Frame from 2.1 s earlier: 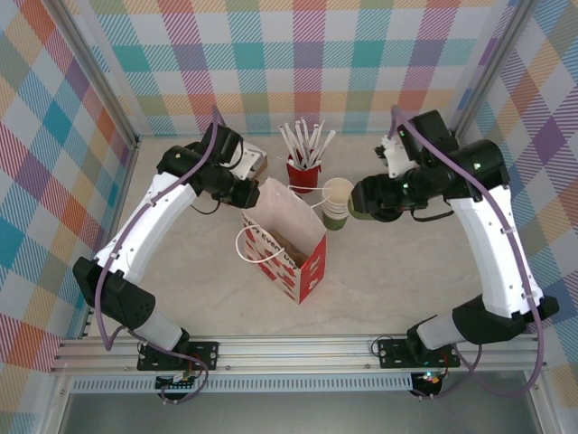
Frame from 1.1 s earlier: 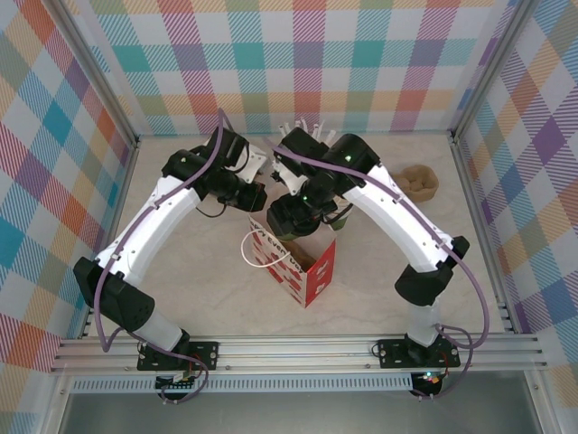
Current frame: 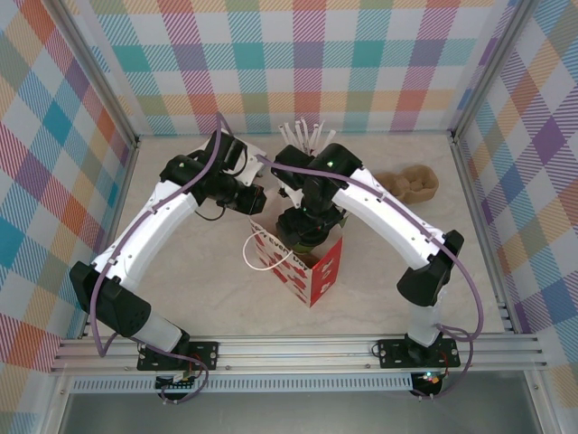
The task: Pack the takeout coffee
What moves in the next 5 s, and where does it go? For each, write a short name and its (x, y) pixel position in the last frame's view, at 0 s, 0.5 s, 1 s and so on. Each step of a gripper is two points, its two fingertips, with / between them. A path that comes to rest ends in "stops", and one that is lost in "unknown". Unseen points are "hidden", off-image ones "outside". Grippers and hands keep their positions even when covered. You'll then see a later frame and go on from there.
green coffee cup with black lid: (309, 237) (310, 241) (302, 247) (305, 249) (310, 250) (312, 252) hidden hidden hidden hidden hidden
robot's right gripper: (292, 240)/(319, 227) (293, 246)/(319, 231) (286, 252)/(311, 235) (288, 252)/(313, 235) (296, 254)/(321, 237) (302, 260)/(326, 242) (305, 261)/(328, 243) (307, 264)/(329, 246) (306, 266)/(328, 249) (305, 267)/(327, 250) (307, 273)/(329, 256)

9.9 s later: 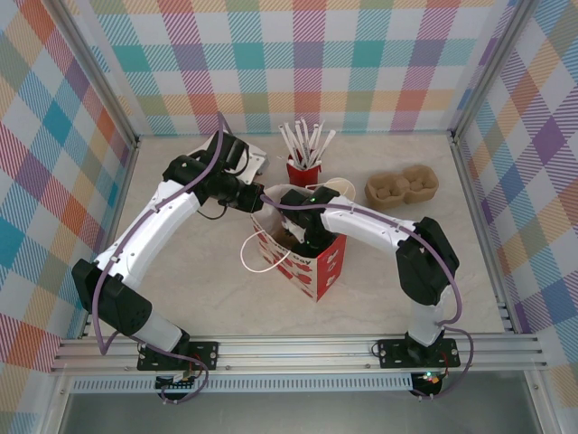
robot's right gripper: (302, 273)/(323, 257) (303, 273)/(324, 258) (303, 273)/(324, 258) (301, 268)/(324, 252) (298, 266)/(325, 249) (293, 256)/(321, 240) (290, 248)/(319, 233) (290, 239)/(320, 223) (292, 237)/(322, 221) (293, 235)/(324, 219) (295, 224)/(324, 211)

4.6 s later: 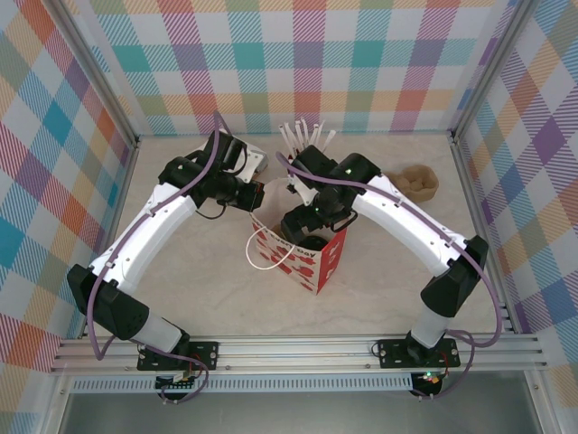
white wrapped straw: (319, 155) (319, 155) (319, 155) (319, 155) (319, 155) (319, 155) (319, 155) (319, 155) (318, 156) (321, 145) (328, 135)
robot's left gripper: (260, 199)/(261, 199) (261, 199)/(261, 199) (260, 199)/(261, 199) (260, 199)/(260, 199) (254, 196)/(266, 200) (229, 178)/(258, 183) (195, 186)/(231, 186) (184, 187)/(222, 186) (182, 187)/(221, 185) stops
robot's right gripper: (293, 235)/(324, 219) (297, 221)/(324, 209) (307, 211)/(322, 204) (324, 199)/(324, 199) (357, 193)/(357, 193) (351, 169)/(365, 171) (331, 146)/(348, 151) (324, 132)/(333, 136) (330, 139)/(330, 139) (340, 117)/(340, 117) (354, 103)/(354, 103)

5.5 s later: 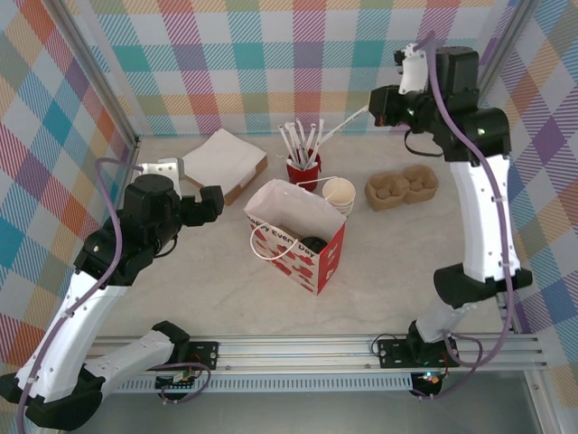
white wrapped straw: (343, 125) (306, 185) (296, 210) (299, 222) (301, 235) (303, 240) stops
robot's left gripper: (176, 193)/(215, 190) (173, 195)/(212, 191) (172, 195)/(212, 191) (178, 193)/(216, 185) (174, 192)/(196, 175) (181, 174)/(196, 161) (185, 171)/(197, 162) stops
robot's right gripper: (371, 98)/(372, 98) (330, 151)/(331, 151) (283, 177)/(290, 174) (300, 164)/(320, 156) (331, 192)/(366, 180) (338, 211)/(372, 198) (330, 215)/(363, 203) (327, 216)/(359, 204) stops

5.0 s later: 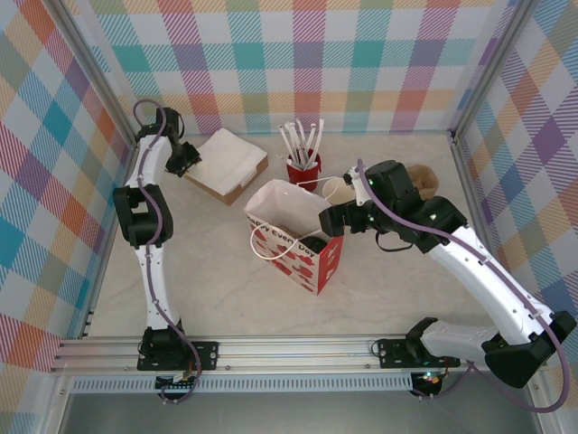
white paper napkin: (223, 161) (223, 161) (223, 161) (222, 160) (227, 155) (232, 148) (238, 142) (273, 157) (269, 154) (283, 166) (296, 179)
robot's left gripper: (186, 171)/(195, 164) (187, 170)/(194, 165) (188, 168)/(192, 165) (191, 166)/(191, 166) (184, 127)/(185, 127) (203, 96)/(203, 96) (235, 109)/(235, 109) (259, 128)/(259, 128) (265, 130)/(265, 130) (261, 124)/(262, 128) (222, 148)/(239, 173)
robot's right gripper: (323, 218)/(355, 206) (322, 218)/(354, 207) (322, 219)/(353, 208) (324, 219)/(356, 208) (330, 218)/(362, 206) (321, 209)/(349, 186) (284, 173)/(302, 138) (260, 155)/(271, 116) (251, 166)/(257, 142) (272, 169)/(272, 168) (296, 194)/(296, 193)

